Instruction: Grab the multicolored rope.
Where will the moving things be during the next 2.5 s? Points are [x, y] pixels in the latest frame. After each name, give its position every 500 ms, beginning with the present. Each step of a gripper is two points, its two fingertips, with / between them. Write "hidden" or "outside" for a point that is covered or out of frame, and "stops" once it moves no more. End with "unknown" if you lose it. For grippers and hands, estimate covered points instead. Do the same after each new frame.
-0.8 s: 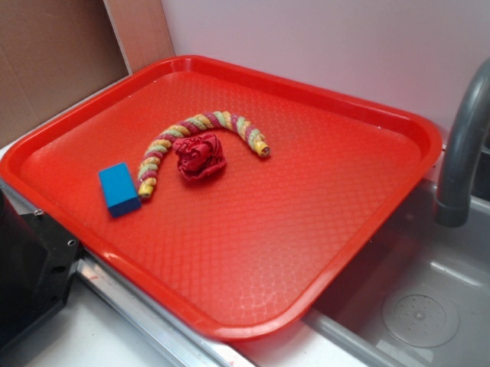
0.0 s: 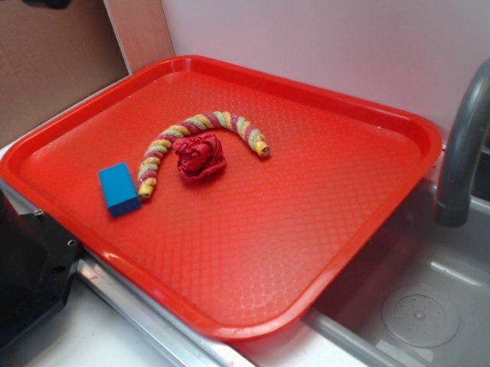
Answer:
multicolored rope: [191, 130] [191, 130] [191, 130] [191, 131] [189, 130] [173, 109]
robot's right gripper: outside [51, 32]/[107, 34] [115, 83]/[167, 87] [150, 128]/[195, 132] [169, 130]/[194, 132] [151, 102]/[170, 105]

